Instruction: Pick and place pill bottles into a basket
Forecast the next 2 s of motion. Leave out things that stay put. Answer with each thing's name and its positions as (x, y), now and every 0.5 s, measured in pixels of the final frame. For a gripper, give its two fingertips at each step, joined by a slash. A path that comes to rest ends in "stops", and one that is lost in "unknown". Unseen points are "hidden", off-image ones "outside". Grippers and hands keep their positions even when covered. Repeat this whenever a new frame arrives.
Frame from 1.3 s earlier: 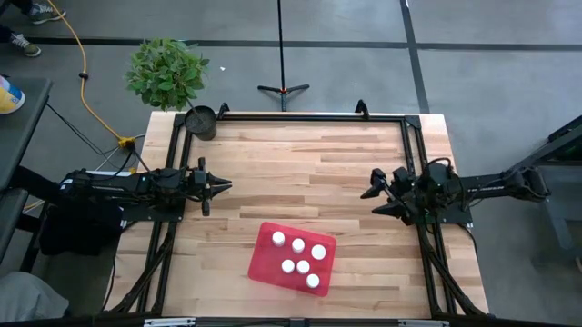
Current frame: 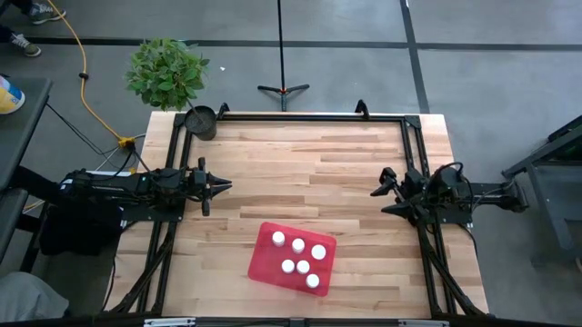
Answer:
robot's right gripper: (382, 209)/(372, 195) (378, 211)/(369, 197) (373, 201)/(367, 187) stops

